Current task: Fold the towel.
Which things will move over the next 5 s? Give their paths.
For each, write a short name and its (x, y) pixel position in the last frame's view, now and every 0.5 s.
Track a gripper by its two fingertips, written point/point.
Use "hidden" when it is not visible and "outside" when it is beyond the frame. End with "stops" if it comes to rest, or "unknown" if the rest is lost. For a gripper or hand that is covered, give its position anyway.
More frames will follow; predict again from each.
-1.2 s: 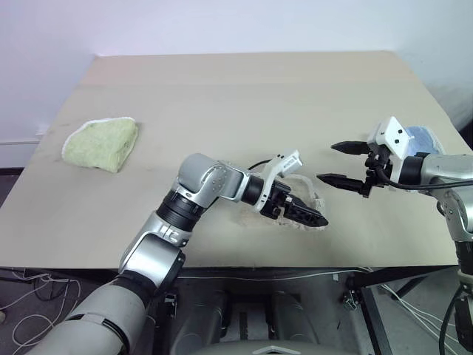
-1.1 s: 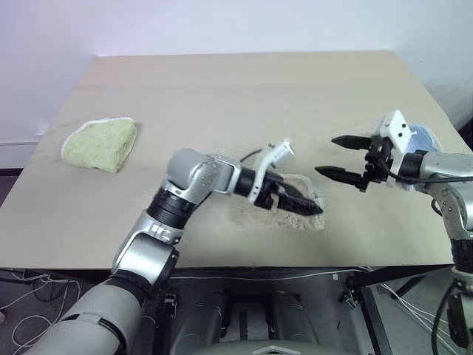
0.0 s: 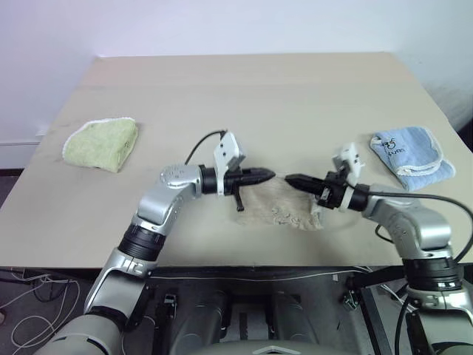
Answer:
beige towel: (281, 202) (280, 200) (280, 197) (281, 197) (281, 197) (280, 197) (273, 200) (281, 180) (338, 131) (391, 115) (403, 128)
left gripper: (276, 174)/(274, 176) (274, 199)/(273, 201) (277, 187)/(276, 189) (242, 179)/(246, 193) (224, 156)/(236, 182) (222, 152)/(236, 184) (227, 159)/(239, 192) (229, 162)/(241, 194) (221, 156)/(236, 185) (215, 156)/(232, 181) (216, 159)/(232, 184)
right gripper: (285, 177)/(284, 179) (273, 190)/(272, 192) (290, 162)/(281, 177) (312, 154)/(299, 169) (303, 177)/(300, 183) (296, 194)/(298, 196) (283, 205)/(285, 207) (287, 187)/(290, 188) (342, 135)/(344, 138) (392, 118)/(393, 123) (402, 132)/(403, 137)

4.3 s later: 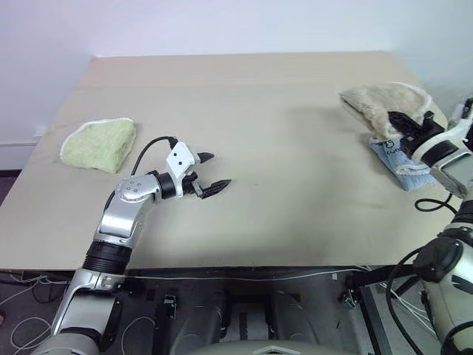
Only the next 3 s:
beige towel: (386, 109) (398, 122) (411, 135) (421, 146) stops
left gripper: (214, 155)/(231, 180) (216, 158)/(232, 183) (217, 161)/(233, 186) (218, 164)/(234, 188) (219, 164)/(235, 188) (220, 157)/(235, 181) (211, 162)/(225, 188)
right gripper: (388, 112)/(389, 117) (398, 126)/(399, 131) (408, 140)/(409, 146) (421, 149)/(422, 156) (447, 147)/(451, 163) (437, 136)/(424, 154) (358, 142)/(340, 164)

